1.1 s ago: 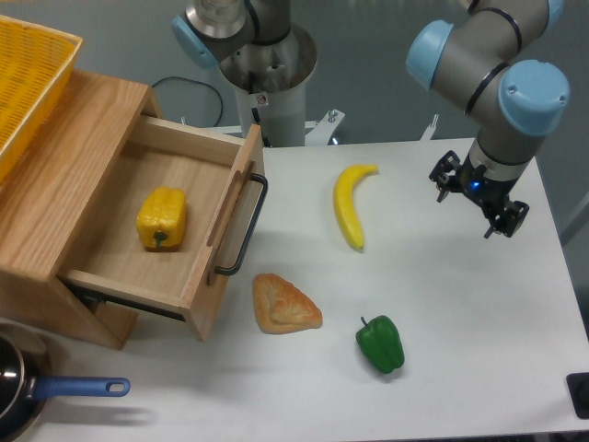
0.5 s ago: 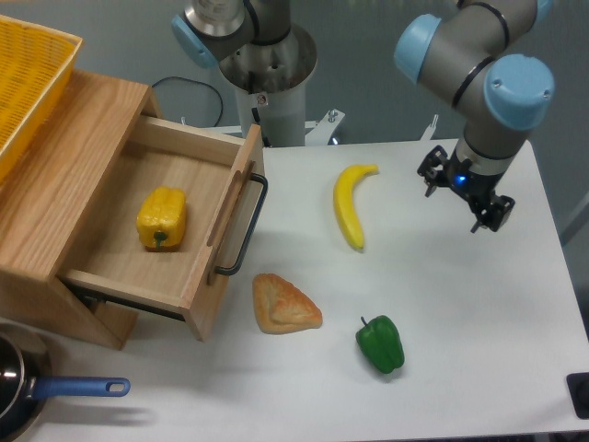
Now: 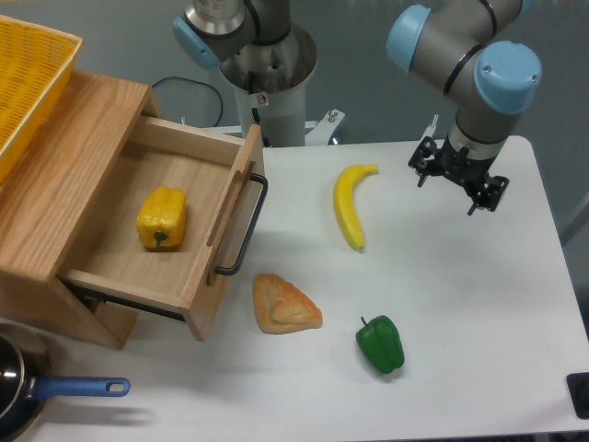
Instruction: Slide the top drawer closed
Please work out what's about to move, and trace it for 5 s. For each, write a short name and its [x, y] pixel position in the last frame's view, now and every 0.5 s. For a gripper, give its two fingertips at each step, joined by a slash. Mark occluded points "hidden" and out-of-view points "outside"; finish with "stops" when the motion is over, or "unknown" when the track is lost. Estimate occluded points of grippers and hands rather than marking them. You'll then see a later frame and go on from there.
wooden top drawer with black handle: [169, 221] [169, 221] [169, 221] [169, 221] [169, 221] [169, 221] [144, 215] [127, 210] [109, 206] [91, 201] [74, 197]
yellow bell pepper: [162, 217] [162, 217] [162, 217] [162, 217] [162, 217] [162, 217] [137, 211] [120, 206] hidden hidden hidden
gripper: [469, 209]/[423, 184] [454, 201]/[432, 190] [409, 214]/[407, 213] [358, 231]/[355, 230] [305, 237]/[300, 236] [264, 230]/[259, 229] [235, 230]/[231, 229] [216, 227]/[211, 226] [199, 224]/[194, 222] [179, 225]/[174, 223] [160, 223]/[156, 221]

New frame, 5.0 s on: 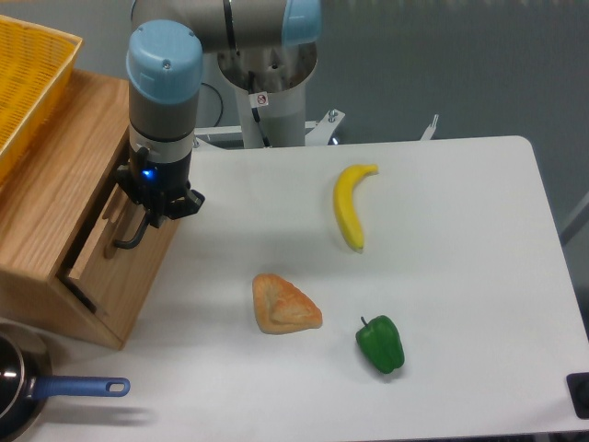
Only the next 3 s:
wooden top drawer with black handle: [74, 197] [65, 195] [57, 192] stops
gripper: [160, 223]/[156, 221] [151, 222]/[146, 220] [142, 219]/[138, 218] [154, 226]/[147, 223] [274, 238]/[248, 230] [417, 226]/[363, 209] [491, 199]/[438, 179]

